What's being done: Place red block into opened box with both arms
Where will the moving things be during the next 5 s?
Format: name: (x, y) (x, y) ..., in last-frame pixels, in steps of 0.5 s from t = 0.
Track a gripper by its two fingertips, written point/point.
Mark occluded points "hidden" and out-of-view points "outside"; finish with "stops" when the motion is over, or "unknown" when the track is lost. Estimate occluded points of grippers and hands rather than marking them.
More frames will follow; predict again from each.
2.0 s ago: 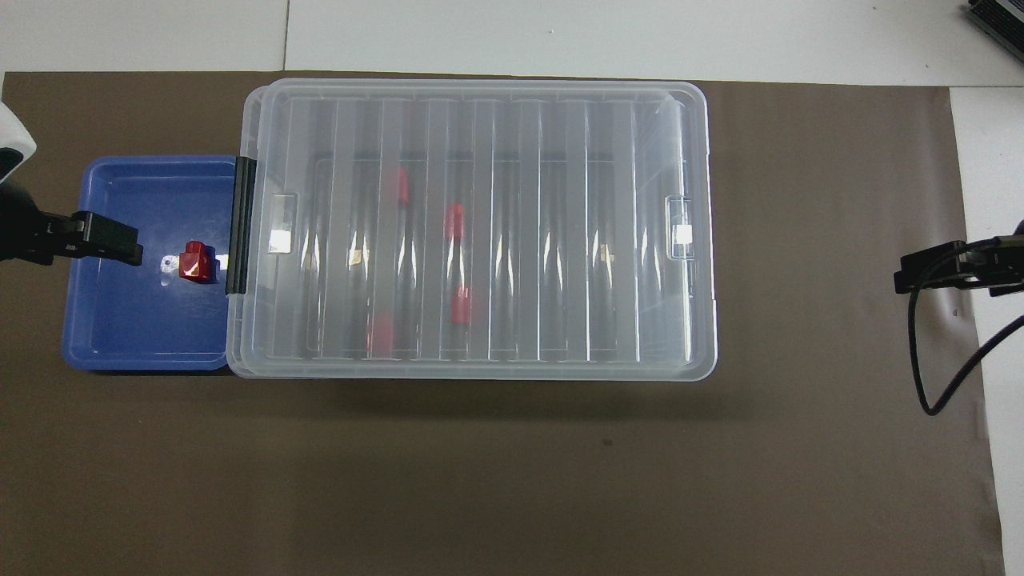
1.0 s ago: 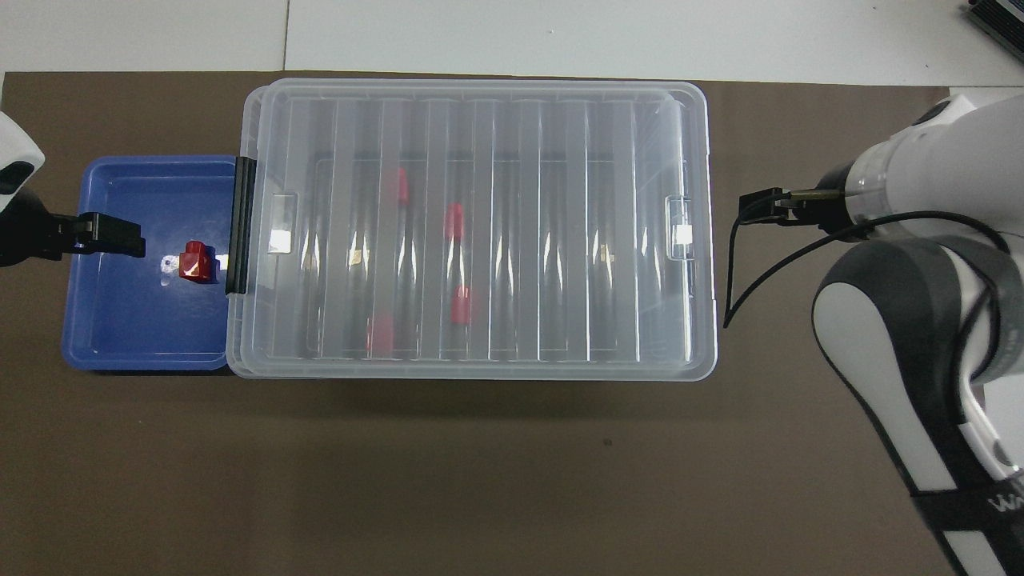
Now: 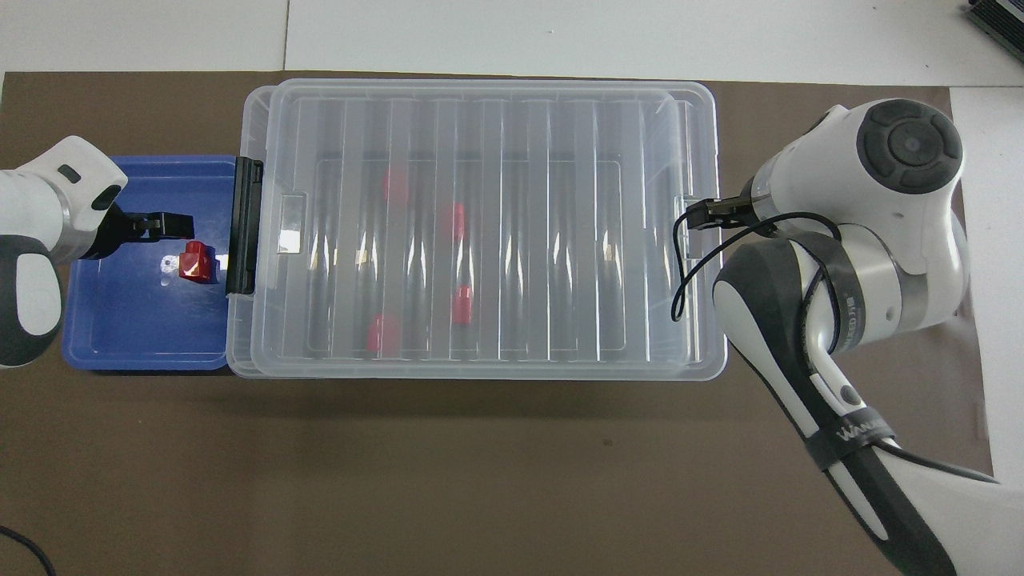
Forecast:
clear ribbed plastic lid: (491, 229) (534, 229) (581, 229) (615, 230) (637, 230) stops
red block: (195, 262) (195, 262) (195, 262) (195, 262) (186, 261) (149, 233) (187, 211) (291, 198) (342, 227) (363, 245) (363, 246)
robot's left gripper: (185, 229)/(120, 233) (194, 233)/(135, 240) (208, 256)/(152, 263) (206, 258)/(165, 263) (198, 258)/(177, 260) (164, 227)/(141, 229) (204, 204)/(177, 211) (304, 184)/(281, 195) (351, 215)/(329, 223) (372, 236)/(352, 242) (371, 237)/(351, 243)
robot's right gripper: (771, 216)/(704, 221) (811, 217)/(743, 222) (861, 219)/(791, 223) (897, 225)/(825, 228) (923, 226)/(850, 231) (961, 225)/(878, 229) (1021, 278)/(929, 274) (1005, 289)/(915, 283) stops

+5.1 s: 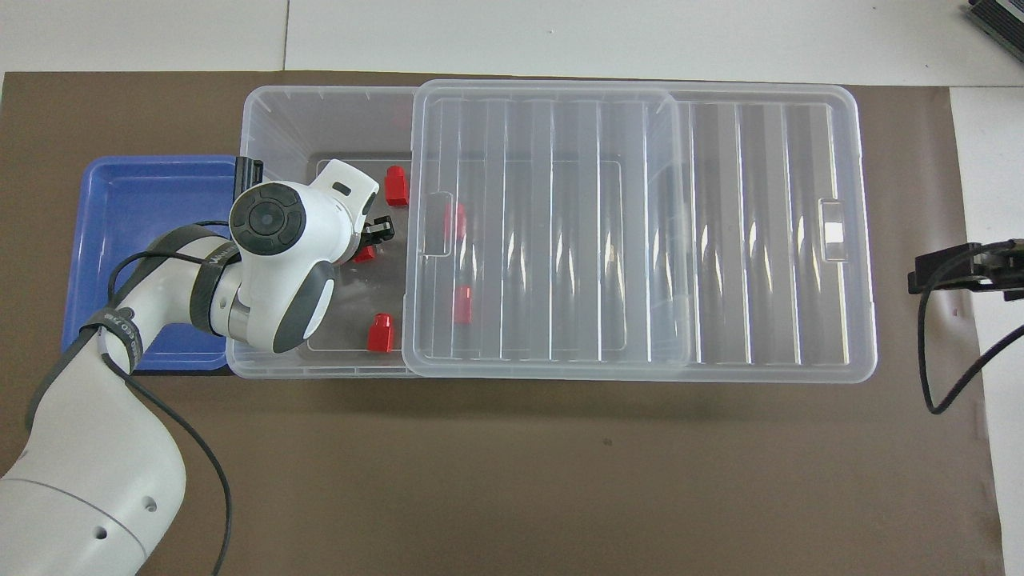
clear ribbed plastic lid: (637, 230) (637, 230) (637, 230) (637, 230) (635, 230) (609, 229) (549, 229) (493, 229) (486, 229) stops
robot's left gripper: (374, 235)/(346, 242) (384, 226)/(332, 246) (347, 220)/(285, 245) (254, 217)/(177, 236) (166, 228)/(80, 236) (183, 243)/(100, 247) (159, 245)/(75, 248) stops
robot's right gripper: (1005, 290)/(916, 283) (1001, 286)/(922, 284) (969, 271)/(961, 271) (926, 233)/(925, 233) (877, 213)/(877, 213) (835, 207)/(835, 207) (774, 208)/(773, 208) (720, 216)/(719, 216) (714, 218)/(714, 218) (741, 214)/(716, 215) (873, 213)/(798, 209)

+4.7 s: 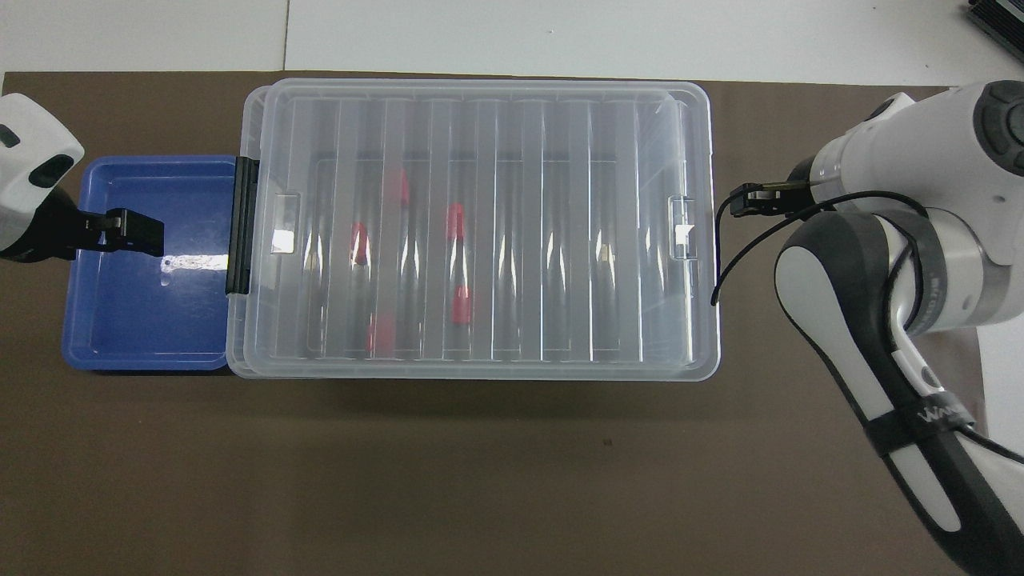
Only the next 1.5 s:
robot's right gripper: (787, 208)/(741, 208) (931, 233)/(849, 225) (991, 286)/(901, 279) (1007, 282)/(917, 280)

